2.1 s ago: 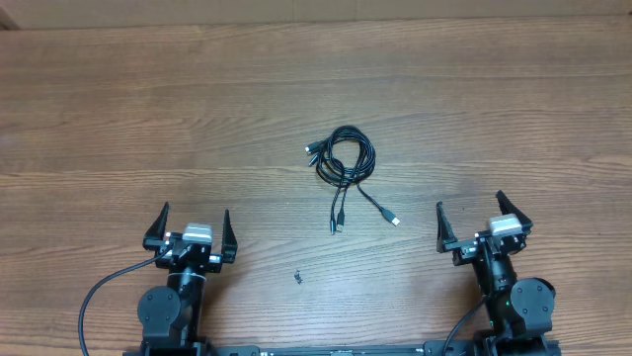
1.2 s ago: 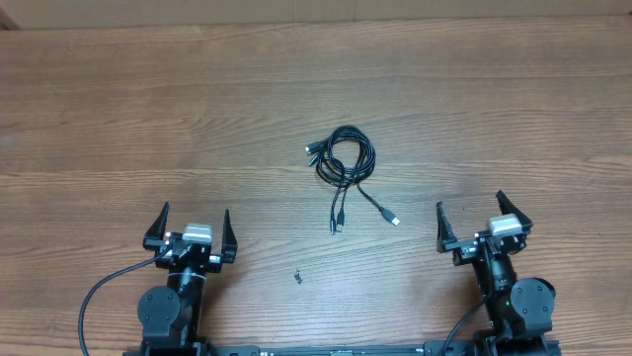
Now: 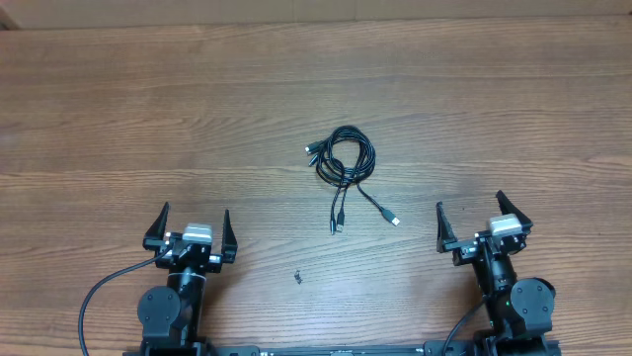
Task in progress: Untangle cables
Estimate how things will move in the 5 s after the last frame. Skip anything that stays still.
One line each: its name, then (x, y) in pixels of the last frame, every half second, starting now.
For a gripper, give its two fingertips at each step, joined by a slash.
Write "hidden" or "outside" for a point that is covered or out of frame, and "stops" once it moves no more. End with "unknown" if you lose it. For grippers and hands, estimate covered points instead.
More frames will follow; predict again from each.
robot's left gripper: (171, 205)/(225, 212) (171, 205)/(225, 211) (152, 216)/(211, 217) (155, 221)/(213, 221) (159, 228)/(216, 227) (165, 234)/(220, 234) (181, 223)/(235, 230) (203, 191)/(253, 203) (264, 173)/(308, 196) (275, 166)/(317, 188) (278, 158)/(321, 180)

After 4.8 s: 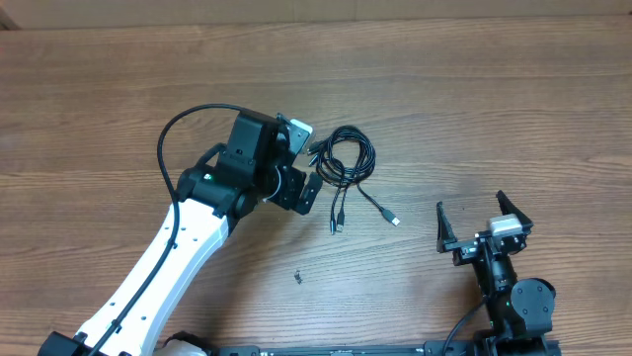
tangled black cable bundle: (347, 166) (347, 166) (347, 166) (347, 166) (347, 166) (347, 166) (347, 166) (347, 167) (340, 171) (333, 178) (339, 173)
robot's left gripper: (276, 164)/(319, 186) (282, 144)/(326, 167) (293, 129)/(334, 148) (299, 131)/(336, 148) (307, 134)/(343, 151) (305, 135)/(344, 152) (312, 130)/(347, 152) (322, 137)/(336, 146) (329, 141)/(330, 141) stops

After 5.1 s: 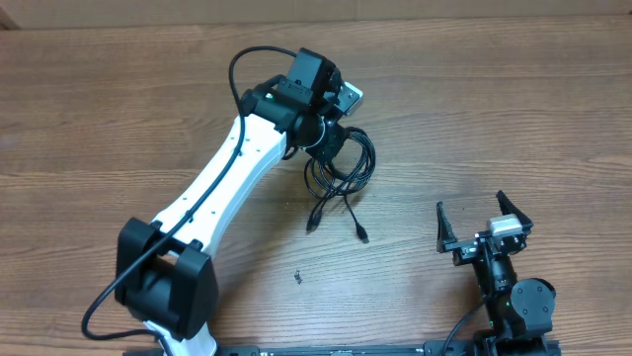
tangled black cable bundle: (341, 172) (343, 181) (344, 181) (352, 185) (365, 187) (381, 187) (386, 198) (385, 195) stops
robot's left gripper: (334, 143)/(334, 143) (339, 157)/(339, 157) (340, 157)/(340, 157) (349, 162)/(349, 162) (365, 167)/(365, 168) (379, 172)/(379, 172) (386, 181)/(386, 181) (399, 184)/(399, 184) (371, 162)/(371, 162) (361, 156)/(361, 156) (343, 147)/(364, 162)
robot's right gripper: (441, 204)/(496, 193) (441, 204)/(496, 193) (441, 204)/(496, 192) (429, 217)/(478, 202) (410, 203)/(452, 187) (396, 202)/(432, 186) (398, 193)/(435, 179) (406, 177)/(407, 177) (407, 185)/(407, 185) (400, 185)/(400, 185) (397, 188)/(397, 188)

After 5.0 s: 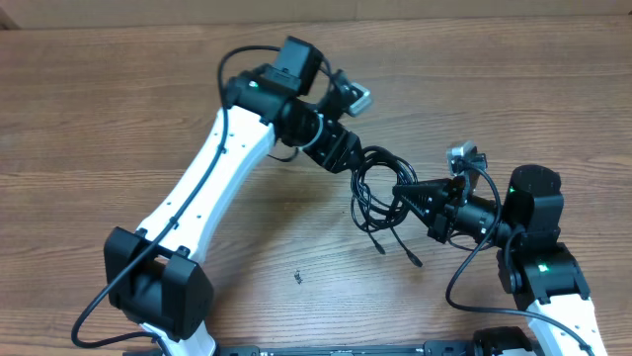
tangled black cable bundle: (383, 192) (380, 204) (391, 201) (401, 169) (405, 153) (407, 149) (412, 145) (417, 139) (382, 127) (366, 141) (364, 140)
robot's left gripper: (343, 147)/(364, 162) (330, 158)/(360, 180) (348, 170)/(365, 198) (343, 151)/(370, 168) (368, 143)/(398, 152) (383, 148)/(413, 159) (386, 154)/(421, 154) (403, 144)/(405, 144) (374, 130)/(374, 130) (355, 145)/(356, 146) (354, 145)/(354, 145)
robot's right gripper: (397, 188)/(397, 188) (402, 183)/(402, 183) (415, 179)/(415, 179) (429, 153)/(429, 153) (433, 142)/(433, 143) (433, 142)/(433, 142) (439, 140)/(439, 140) (443, 140)/(443, 140) (429, 142)/(451, 158) (423, 148)/(455, 161) (423, 148)/(455, 161)

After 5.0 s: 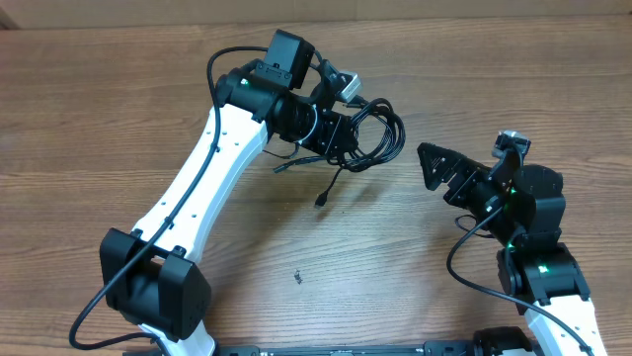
tangled black cable bundle: (364, 140) (363, 140) (370, 153) (383, 161) (369, 153) (334, 137) (326, 133) (338, 146) (382, 165) (384, 167) (390, 169)
robot's left gripper: (354, 145)/(354, 145) (353, 145)/(353, 145) (350, 158)/(351, 158) (378, 168)/(379, 168) (357, 149)/(357, 149) (330, 137)/(330, 137) (322, 134)/(322, 134) (342, 148)/(343, 148) (378, 170)/(378, 170) (373, 164)/(373, 164) (370, 158)/(370, 158)
robot's right gripper: (423, 148)/(455, 161) (421, 150)/(456, 161) (412, 165)/(446, 163) (420, 165)/(437, 162) (427, 164)/(430, 163) (427, 164)/(430, 163) (427, 164)/(430, 163) (411, 167)/(447, 162) (418, 167)/(440, 163) (429, 165)/(430, 165) (415, 167)/(444, 163)

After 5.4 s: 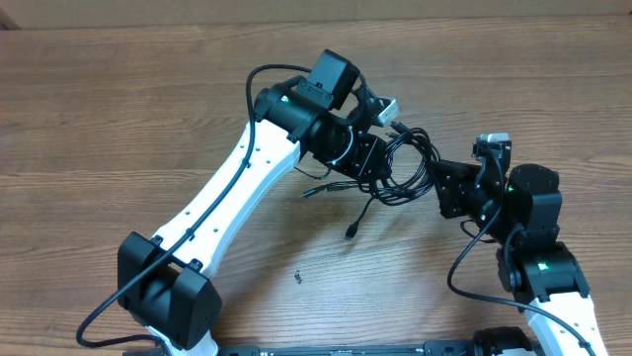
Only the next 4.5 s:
tangled black cable bundle: (394, 171) (379, 160) (364, 148) (380, 156) (377, 130) (378, 122) (355, 107) (340, 95) (355, 111) (369, 128)
robot's left gripper: (388, 174)/(388, 174) (381, 162)/(381, 162) (359, 149)/(359, 149) (372, 154)/(372, 154) (365, 130)/(365, 130) (360, 120)/(360, 120) (339, 105)/(339, 104) (320, 94)/(320, 94) (346, 119)/(346, 119) (350, 122)/(350, 122)
robot's right gripper: (431, 164)/(436, 164) (430, 166)/(430, 166) (415, 171)/(435, 166) (421, 170)/(443, 167) (418, 145)/(431, 146) (407, 147)/(407, 147) (402, 152)/(402, 152) (400, 154)/(404, 151) (408, 140)/(423, 136) (415, 140)/(415, 140)

